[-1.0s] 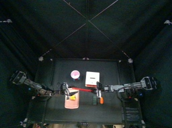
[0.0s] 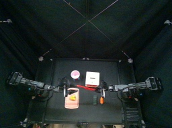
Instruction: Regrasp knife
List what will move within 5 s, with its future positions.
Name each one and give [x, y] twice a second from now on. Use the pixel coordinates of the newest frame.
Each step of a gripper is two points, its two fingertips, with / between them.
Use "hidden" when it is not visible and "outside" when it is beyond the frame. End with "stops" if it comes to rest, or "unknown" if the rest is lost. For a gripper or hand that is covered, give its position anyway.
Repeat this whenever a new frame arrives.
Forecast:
red plastic knife: [88, 88] [88, 88] [88, 88] [87, 88] [85, 89] [82, 91] stops
left gripper: [77, 91]/[76, 86] [75, 87]/[74, 82] [73, 83]/[72, 79] [71, 81]/[70, 77] [71, 87]/[71, 82] [71, 92]/[72, 87] [72, 93]/[73, 89] [73, 92]/[74, 89] stops
right gripper: [95, 90]/[95, 88] [95, 90]/[95, 88] [95, 90]/[95, 88] [94, 90]/[95, 89] [92, 91]/[92, 90] [89, 92]/[90, 91] stops

